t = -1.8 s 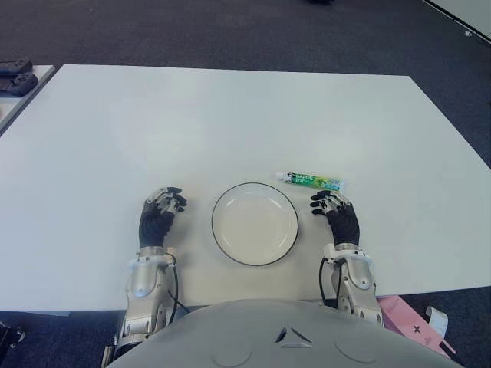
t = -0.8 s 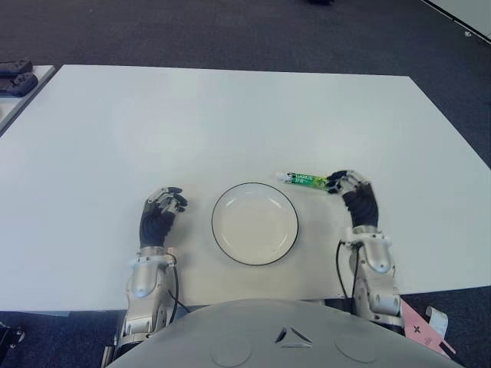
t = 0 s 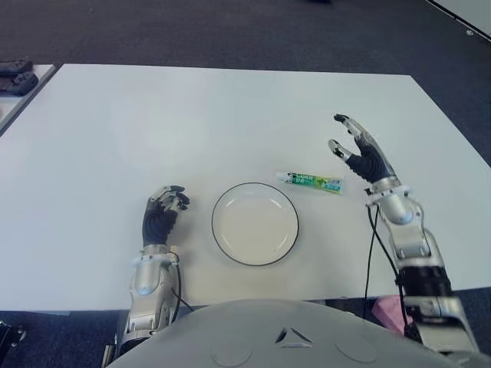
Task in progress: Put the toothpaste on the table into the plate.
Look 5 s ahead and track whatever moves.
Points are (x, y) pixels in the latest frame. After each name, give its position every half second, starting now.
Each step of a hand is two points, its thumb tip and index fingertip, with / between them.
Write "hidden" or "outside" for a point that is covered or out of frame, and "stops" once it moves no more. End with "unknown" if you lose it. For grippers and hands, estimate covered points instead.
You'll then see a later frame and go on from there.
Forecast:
green toothpaste tube: (311, 181) (311, 181) (311, 181) (311, 181) (315, 182) (320, 184) (321, 184) (320, 184) (320, 185) stops
left robot hand: (178, 199)/(185, 189) (178, 199)/(185, 189) (178, 199)/(185, 189) (179, 199)/(186, 189) (180, 199)/(187, 189) (180, 200)/(187, 190) (178, 204)/(185, 194) (175, 208)/(182, 198) (171, 212)/(179, 201) (169, 213)/(177, 203) (167, 215)/(175, 204)
right robot hand: (330, 141)/(335, 117) (323, 138)/(321, 116) (313, 147)/(307, 126) (305, 170)/(294, 151) (303, 187)/(289, 168) (302, 196)/(288, 178) (298, 196)/(287, 178) (294, 194)/(286, 175) (292, 194)/(286, 173) (294, 196)/(288, 174) (295, 198)/(290, 174)

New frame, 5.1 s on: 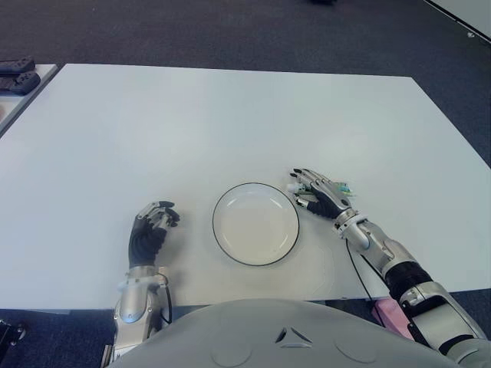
green toothpaste tube: (321, 189) (324, 188) (329, 188) (335, 197) (336, 215) stops
right robot hand: (295, 198)/(290, 174) (300, 195)/(294, 177) (307, 192)/(299, 182) (314, 193)/(304, 188) (320, 190)/(307, 187) (322, 186)/(309, 183) (325, 181)/(312, 178) (331, 178)/(318, 168) (334, 187)/(324, 170) (336, 199)/(331, 178) (339, 206)/(335, 185)

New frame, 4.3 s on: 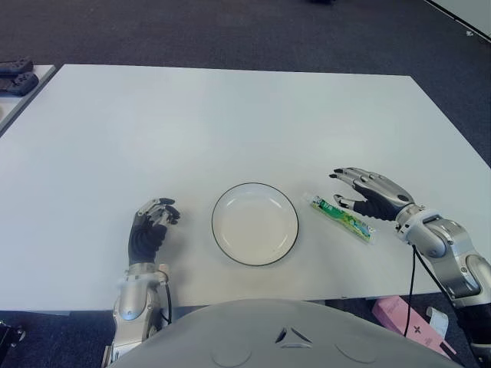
green toothpaste tube: (339, 216) (339, 216) (339, 216) (337, 216) (335, 216) (330, 208) (329, 200) (331, 195) (336, 195) (349, 194) (353, 195)
right robot hand: (335, 196)/(329, 176) (338, 204)/(334, 183) (341, 211)/(338, 190) (335, 216)/(334, 195) (327, 221)/(328, 200) (321, 214)/(324, 193) (318, 204)/(323, 185) (317, 197)/(322, 179) (321, 196)/(326, 179) (334, 194)/(337, 181) (340, 192)/(340, 180)

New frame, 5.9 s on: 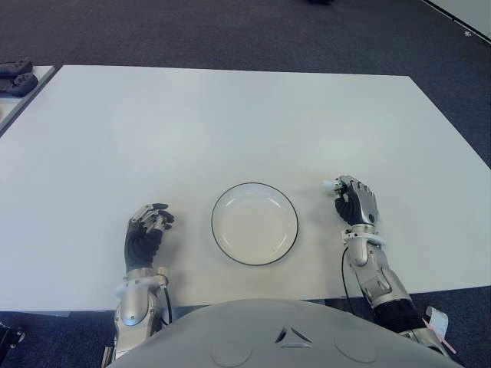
green toothpaste tube: (352, 196) (348, 188) (339, 179) (321, 176) (297, 188) (283, 198) (279, 201) (269, 207) (263, 217) stops
left robot hand: (160, 217)/(169, 206) (160, 215)/(169, 203) (162, 212)/(170, 201) (163, 211)/(171, 200) stops
right robot hand: (339, 191)/(338, 180) (335, 182)/(333, 171) (327, 172)/(322, 160) (307, 172)/(296, 161) (282, 190)/(269, 180) (270, 200)/(255, 192) (266, 205)/(253, 198) (260, 214)/(248, 199) (256, 224)/(246, 193) (255, 224)/(248, 187) (266, 218)/(259, 172)

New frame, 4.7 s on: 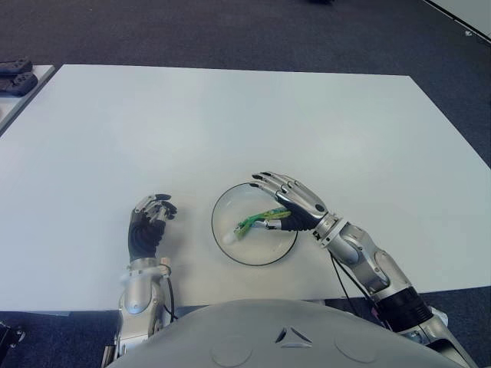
left robot hand: (163, 208)/(171, 197) (165, 207)/(172, 196) (166, 204)/(173, 193) (166, 202)/(173, 192) (166, 201)/(173, 190) (166, 199)/(174, 188) (168, 198)/(176, 187) stops
right robot hand: (255, 223)/(249, 184) (282, 200)/(276, 165) (317, 159)/(315, 151) (324, 168)/(321, 161) (331, 177)/(326, 171) (335, 187)/(328, 180) (330, 194)/(323, 188) (328, 197)/(318, 193) (326, 198)/(315, 196) (324, 200)/(312, 200) (323, 202)/(310, 202)

